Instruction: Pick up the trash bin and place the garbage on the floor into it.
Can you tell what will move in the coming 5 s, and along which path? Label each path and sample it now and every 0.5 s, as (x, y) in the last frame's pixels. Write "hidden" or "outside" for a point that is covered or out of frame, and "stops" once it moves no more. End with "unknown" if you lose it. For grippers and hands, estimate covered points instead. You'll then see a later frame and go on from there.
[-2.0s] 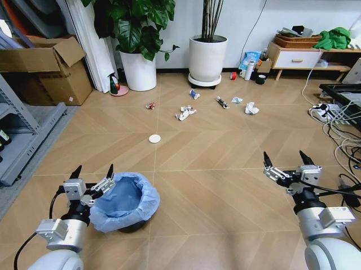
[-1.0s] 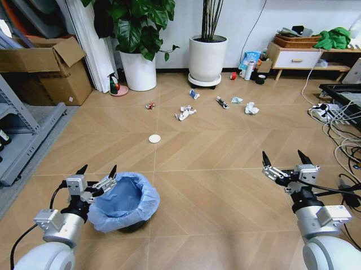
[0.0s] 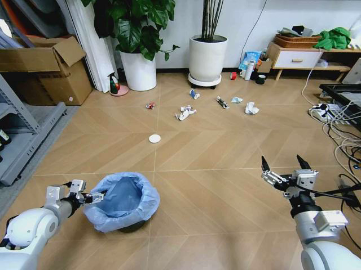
trash bin with blue liner: (122, 202) (122, 203) (122, 203) (121, 191) (119, 179) (117, 168) (118, 167) (119, 166) (120, 167) stops
white round cup lid: (155, 138) (155, 138) (155, 138) (155, 138) (155, 138) (155, 138) (154, 140) (154, 141) (155, 144) (159, 148) (164, 153)
crushed red can: (151, 106) (151, 106) (151, 106) (151, 106) (151, 106) (151, 106) (150, 107) (149, 108) (151, 109) (153, 112) (158, 115)
crumpled white torn cardboard: (186, 113) (186, 113) (186, 113) (186, 113) (186, 113) (186, 113) (185, 114) (185, 115) (187, 117) (190, 119) (195, 123)
robot's left gripper: (94, 192) (94, 195) (96, 195) (99, 195) (103, 186) (87, 165) (82, 162) (85, 162) stops
robot's right gripper: (282, 161) (282, 164) (282, 163) (283, 164) (290, 159) (292, 154) (292, 153) (292, 154) (290, 154) stops

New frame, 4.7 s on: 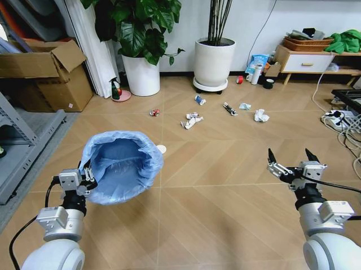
trash bin with blue liner: (121, 168) (122, 168) (123, 168) (123, 168) (124, 168) (123, 169) (123, 170) (122, 172) (117, 173) stops
white round cup lid: (160, 149) (167, 156) (173, 162) (179, 173) (186, 186) (191, 198) (195, 208) (200, 218) stops
crushed red can: (155, 113) (159, 116) (164, 120) (169, 127) (173, 135) (176, 141) (179, 147) (182, 152) stops
crumpled white torn cardboard: (192, 120) (198, 125) (204, 129) (211, 136) (218, 145) (223, 153) (228, 159) (232, 165) stops
robot's left gripper: (87, 162) (88, 162) (89, 163) (89, 163) (89, 163) (90, 163) (89, 164) (91, 168) (86, 169) stops
robot's right gripper: (289, 154) (287, 155) (286, 155) (285, 155) (285, 154) (285, 155) (281, 157) (253, 172) (223, 204) (207, 209) (203, 212)

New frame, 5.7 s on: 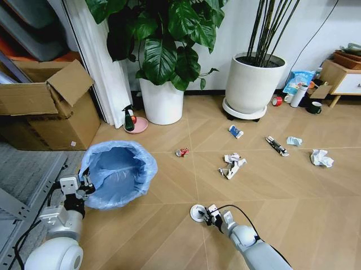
trash bin with blue liner: (117, 175) (119, 174) (120, 174) (134, 184) (143, 189) (142, 187) (139, 184) (134, 181) stops
white round cup lid: (199, 213) (201, 205) (204, 196) (183, 161) (160, 151) (146, 176) (149, 190) (142, 186) (137, 183) stops
crushed red can: (182, 152) (182, 152) (182, 152) (182, 152) (182, 152) (182, 152) (182, 152) (182, 152) (182, 153) (183, 155) (185, 165)
crumpled white torn cardboard: (232, 165) (232, 165) (232, 165) (232, 165) (232, 165) (232, 165) (232, 165) (232, 165) (233, 166) (234, 169) (238, 181)
robot's left gripper: (86, 171) (87, 170) (89, 169) (103, 175) (119, 181) (118, 179) (115, 177) (107, 173) stops
robot's right gripper: (203, 213) (206, 212) (210, 190) (213, 141) (165, 146) (145, 169) (143, 169) (174, 141) (226, 144) (234, 153) (232, 154)

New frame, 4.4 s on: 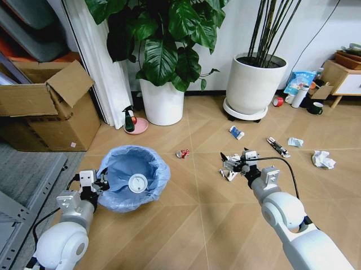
crushed red can: (183, 154) (184, 163) (188, 173) (191, 185) (194, 199) (196, 208) (196, 208) (196, 208) (195, 207) (194, 205) (194, 202)
crumpled white torn cardboard: (233, 167) (237, 178) (244, 192) (251, 206) (259, 223) (264, 233) stops
robot's right gripper: (235, 153) (232, 154) (230, 155) (228, 156) (227, 156) (216, 174) (208, 201) (201, 207) (195, 204) stops

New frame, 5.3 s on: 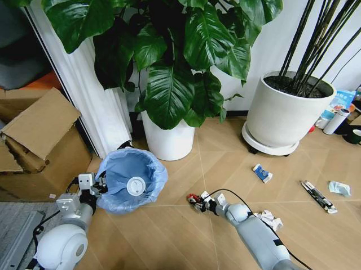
trash bin with blue liner: (131, 181) (133, 182) (140, 194) (147, 198) (147, 196) (145, 193) (146, 192) (150, 191) (151, 192) stops
white round cup lid: (136, 186) (137, 188) (145, 203) (151, 208) (151, 206) (149, 203) (150, 201) (153, 200) (155, 200) (155, 202) (155, 203)
crushed red can: (195, 200) (204, 177) (190, 151) (158, 171) (149, 186) (145, 198) (146, 202) (148, 201) (149, 203) (148, 206) (148, 209)
crumpled white torn cardboard: (264, 232) (264, 232) (264, 232) (264, 232) (264, 232) (264, 232) (264, 232) (264, 232) (264, 232) (264, 231) (261, 220)
robot's left gripper: (103, 174) (105, 175) (114, 185) (124, 187) (122, 184) (120, 183) (120, 183) (123, 181) (124, 183) stops
robot's right gripper: (195, 201) (201, 185) (194, 147) (155, 170) (145, 179) (168, 158) (236, 167) (274, 220) (279, 231) (271, 233) (267, 231)

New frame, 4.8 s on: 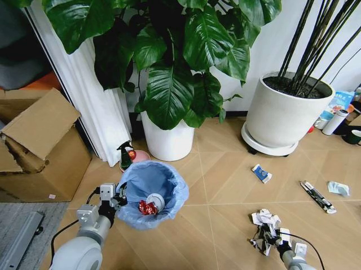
trash bin with blue liner: (152, 195) (152, 195) (152, 196) (155, 195) (159, 194) (162, 193) (160, 193) (159, 194) (159, 193) (157, 192) (153, 193)
white round cup lid: (155, 203) (155, 204) (155, 205) (159, 205) (163, 205) (167, 204) (165, 205) (163, 205) (162, 204) (160, 203) (156, 204)
crushed red can: (148, 208) (148, 209) (147, 211) (151, 210) (155, 209) (158, 208) (156, 209) (154, 210) (154, 208) (153, 207) (148, 208)
crumpled white torn cardboard: (265, 231) (255, 203) (246, 174) (218, 172) (186, 177) (160, 181) (160, 181) (160, 183) (160, 189) (159, 195) (154, 196)
robot's left gripper: (124, 185) (124, 184) (125, 185) (130, 190) (138, 187) (139, 180) (138, 182) (133, 183) (136, 183) (133, 181) (127, 182)
robot's right gripper: (269, 232) (268, 225) (259, 175) (203, 153) (175, 165) (171, 173) (178, 169) (186, 165) (182, 170) (195, 158) (223, 154)

